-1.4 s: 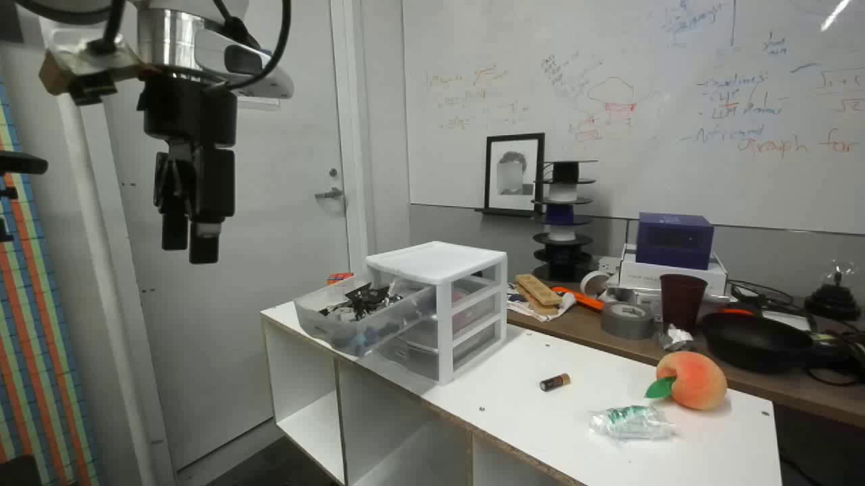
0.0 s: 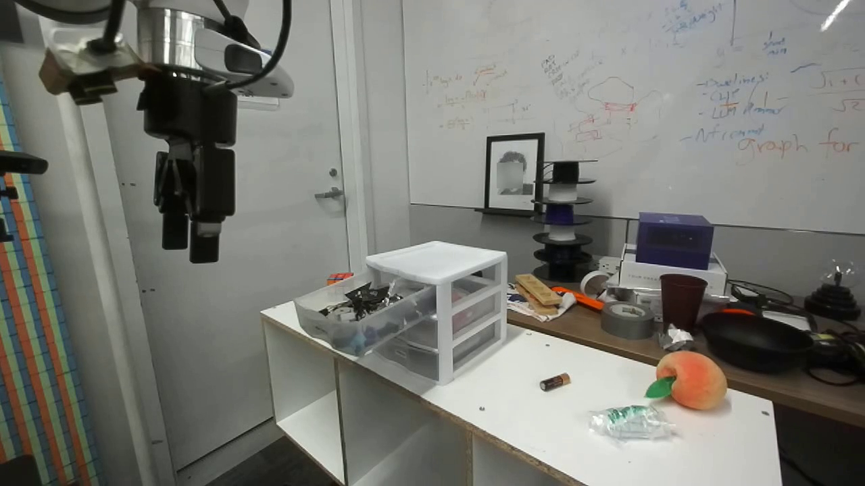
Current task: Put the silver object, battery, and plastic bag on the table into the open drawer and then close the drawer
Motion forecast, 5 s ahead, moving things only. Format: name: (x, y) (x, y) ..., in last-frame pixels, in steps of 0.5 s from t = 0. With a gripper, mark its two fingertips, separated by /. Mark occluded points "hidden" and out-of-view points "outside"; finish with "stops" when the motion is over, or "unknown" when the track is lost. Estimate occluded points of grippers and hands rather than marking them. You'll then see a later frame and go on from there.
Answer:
gripper: (206, 261)/(177, 250) (206, 261)/(177, 251) (215, 280)/(176, 276) (262, 281)/(217, 283) (302, 293)/(260, 293) (318, 315)/(276, 317) (332, 303)/(294, 312) (359, 311)/(320, 318) (358, 321)/(322, 320) (344, 319)/(325, 318) (335, 319)/(326, 318)

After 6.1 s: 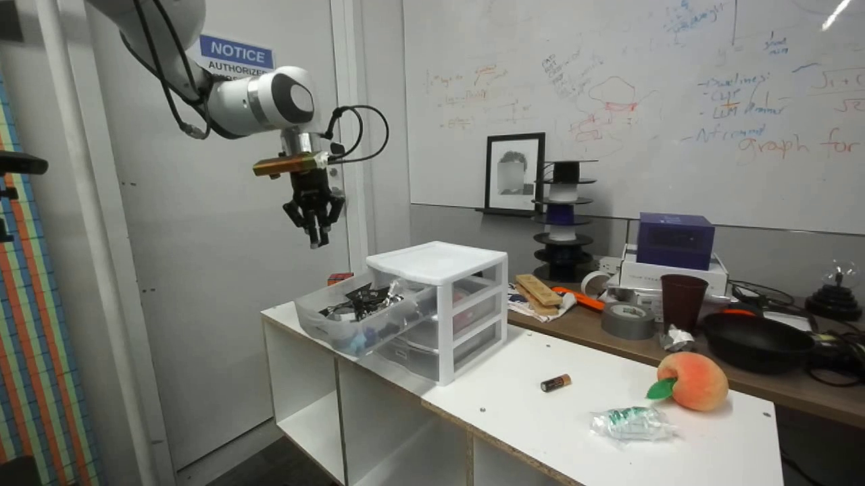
small silver object: (318, 244) (321, 217) (331, 225) (344, 271) (357, 300) (360, 309) stops
gripper: (326, 244)/(317, 245) (328, 189)/(320, 191) (342, 227)/(333, 228) (351, 280)/(342, 281) (375, 290)/(352, 291) (364, 243)/(323, 246) (343, 235)/(303, 239) (370, 226)/(330, 230) (479, 196)/(431, 198) (550, 276)/(498, 261) (599, 349)/(545, 322)

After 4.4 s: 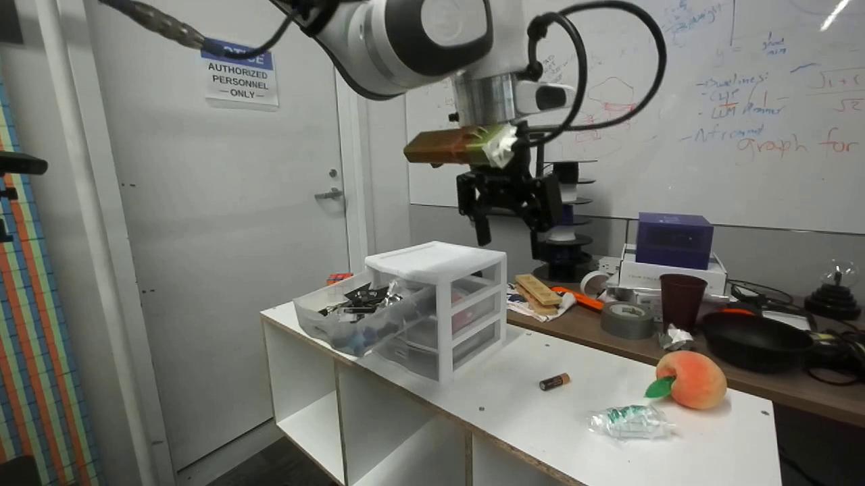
black and copper battery: (556, 382) (556, 382) (556, 382) (556, 382) (552, 381) (544, 365) (537, 325) (515, 284) (436, 242) (375, 234) (360, 286)
gripper: (539, 257)/(487, 247) (592, 337)/(538, 312) (602, 380)/(552, 349) (592, 398)/(548, 366) (572, 392)/(545, 371) (546, 387)/(539, 381) (548, 386)/(541, 381) (531, 282)/(524, 282) (466, 204)/(459, 205) (370, 237)/(362, 236) (363, 295)/(354, 294)

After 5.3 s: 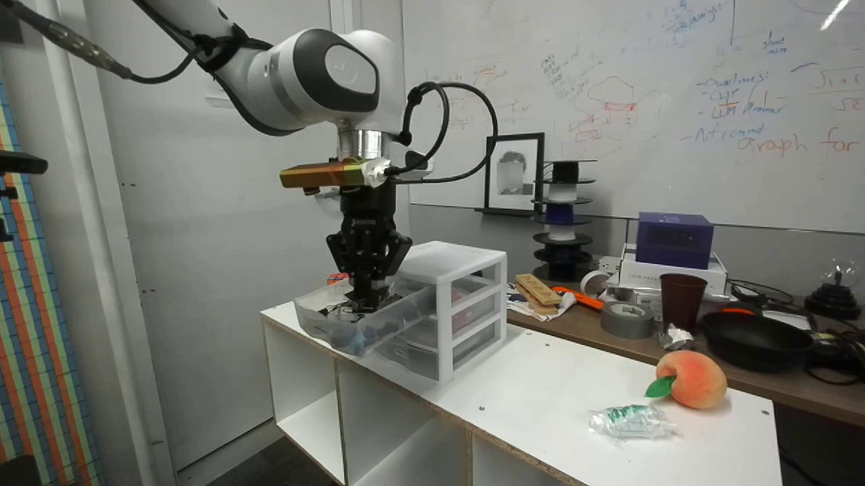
clear plastic bag with green print: (632, 423) (632, 423) (632, 423) (632, 423) (632, 423) (632, 423) (633, 424) (637, 430) (621, 411) (577, 355) (518, 279)
gripper: (372, 307)/(363, 306) (415, 292)/(382, 291) (437, 248)/(390, 248) (527, 218)/(475, 215) (605, 314)/(552, 285) (632, 399)/(588, 354) (645, 440)/(605, 390) (660, 468)/(628, 429) (641, 443)/(634, 435) (583, 383)/(578, 378) (545, 279)/(539, 277)

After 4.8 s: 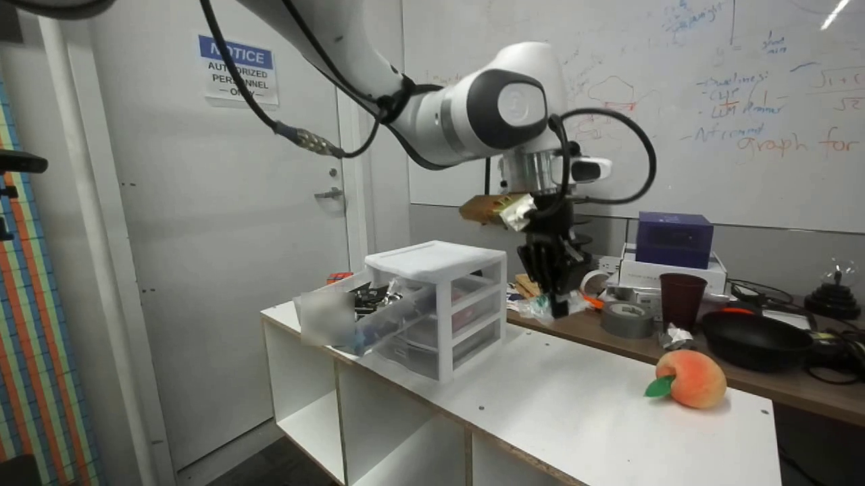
clear plastic bag with green print: (553, 306) (466, 237) (392, 207) (338, 234) (337, 273) (352, 295) (359, 302) stops
gripper: (561, 318)/(555, 316) (497, 229)/(491, 229) (373, 208)/(367, 209) (328, 245)/(321, 245) (346, 278)/(339, 278) (360, 309)/(353, 308) (371, 310)/(364, 309) (378, 302)/(351, 296) (378, 258)/(335, 253) (338, 226)/(293, 224) (282, 243)/(239, 243)

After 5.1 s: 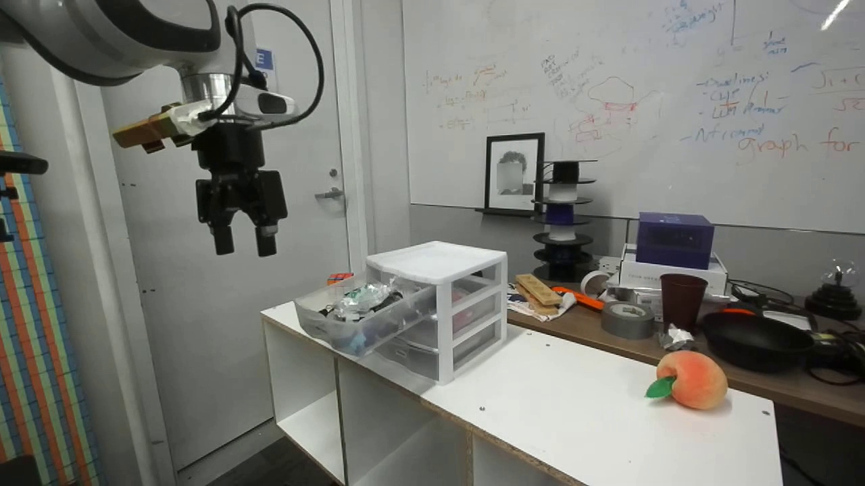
clear plastic bag with green print: (364, 301) (364, 301) (364, 301) (364, 300) (371, 296) (382, 290) (392, 287) (402, 285) (406, 284) (409, 283) (413, 283)
translucent plastic drawer: (368, 312) (368, 312) (368, 312) (369, 311) (378, 306) (392, 300) (404, 296) (413, 294) (417, 292) (420, 291) (424, 289)
gripper: (269, 254)/(229, 253) (228, 308)/(199, 302) (259, 345)/(227, 331) (302, 362)/(275, 351) (318, 354)/(314, 352) (337, 343)/(334, 342) (354, 334)/(351, 333) (369, 326)/(368, 326) (377, 321)/(376, 321) (365, 316)/(365, 316) (366, 308)/(366, 307)

